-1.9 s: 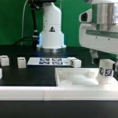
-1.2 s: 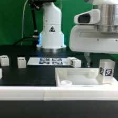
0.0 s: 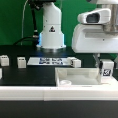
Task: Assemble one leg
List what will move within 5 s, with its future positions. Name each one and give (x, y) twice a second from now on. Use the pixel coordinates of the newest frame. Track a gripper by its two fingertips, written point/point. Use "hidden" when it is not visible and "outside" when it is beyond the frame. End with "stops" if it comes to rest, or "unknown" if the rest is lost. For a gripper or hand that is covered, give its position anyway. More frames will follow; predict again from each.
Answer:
gripper: (102, 68)/(112, 68) (101, 68)/(112, 69) (102, 68)/(109, 70) (103, 67)/(107, 70) (102, 67)/(109, 71) (97, 66)/(114, 71) (94, 69)/(117, 72) (95, 70)/outside (99, 70)/(112, 70) (101, 70)/(111, 70) (102, 69)/(113, 71)

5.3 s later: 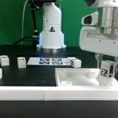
gripper: (104, 69)/(112, 71) (105, 69)/(110, 72) (106, 69)/(110, 73) (101, 68)/(117, 73) (99, 68)/outside (94, 69)/outside (94, 69)/(116, 70) (100, 69)/(111, 70) (100, 69)/(109, 71) (102, 68)/(107, 71) (104, 68)/(106, 71)

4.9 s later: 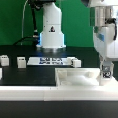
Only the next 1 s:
gripper: (104, 68)/(106, 71) (103, 67)/(107, 73) (103, 67)/(107, 73)

